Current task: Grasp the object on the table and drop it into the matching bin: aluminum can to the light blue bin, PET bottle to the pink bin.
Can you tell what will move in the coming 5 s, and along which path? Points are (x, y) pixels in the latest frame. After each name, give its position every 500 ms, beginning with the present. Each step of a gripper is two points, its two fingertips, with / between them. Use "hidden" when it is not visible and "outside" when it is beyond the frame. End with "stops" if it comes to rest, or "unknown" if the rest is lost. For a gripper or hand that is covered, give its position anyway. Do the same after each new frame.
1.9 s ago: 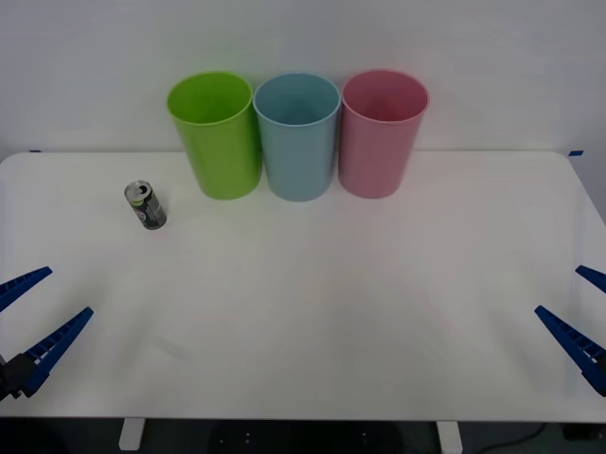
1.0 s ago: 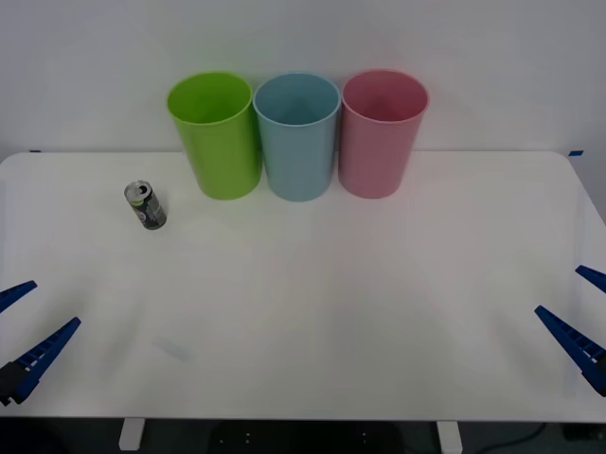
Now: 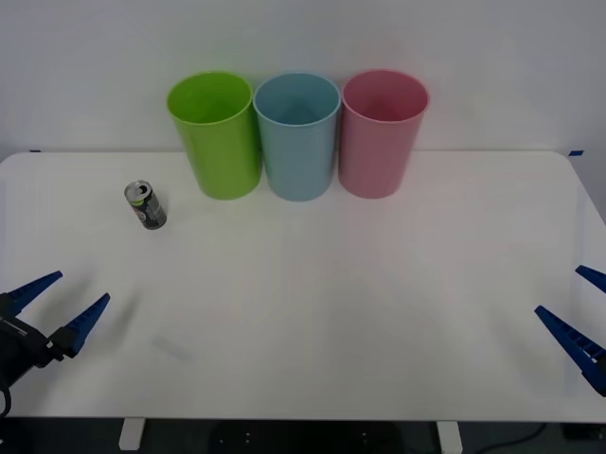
robot's left gripper: (102, 295)/(57, 275) (123, 268)/(74, 255) (142, 248)/(95, 241) (156, 230)/(110, 225) (162, 216)/(116, 214) (169, 207)/(123, 206) (172, 201)/(126, 201) (168, 201)/(133, 200) (154, 200)/(151, 200) (158, 201)/(155, 201) (152, 199)/(149, 199)

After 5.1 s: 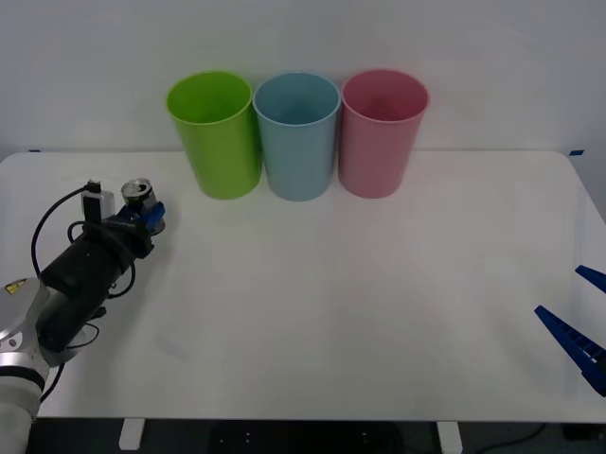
black aluminum can: (144, 206) (138, 202) (139, 184) (175, 140) (211, 97) (244, 60) (267, 48) (289, 36) hidden hidden hidden
robot's left gripper: (152, 200)/(149, 200) (149, 195)/(145, 194) (153, 172)/(150, 171) (174, 125)/(171, 124) (216, 77)/(213, 76) (257, 49)/(254, 49) (287, 36)/(284, 36) (298, 27)/(294, 26) (302, 28)/(290, 26) (321, 29)/(267, 23) (311, 33)/(258, 30)

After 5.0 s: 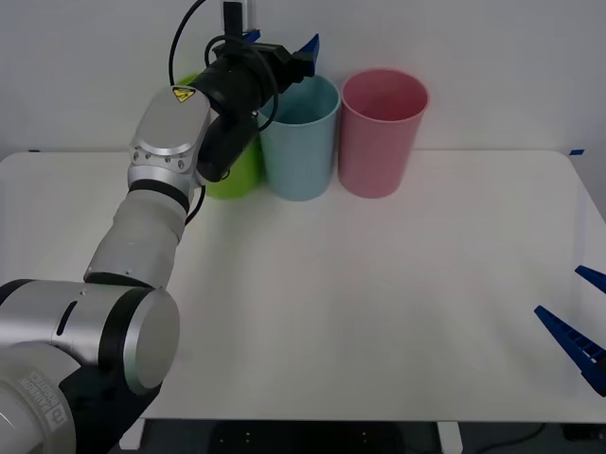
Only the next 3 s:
robot's left gripper: (311, 33)/(258, 30) (289, 41)/(238, 38) (256, 66)/(207, 58) (210, 101)/(164, 86) (163, 139)/(119, 118) (109, 190)/(62, 166) (57, 242)/(8, 217)

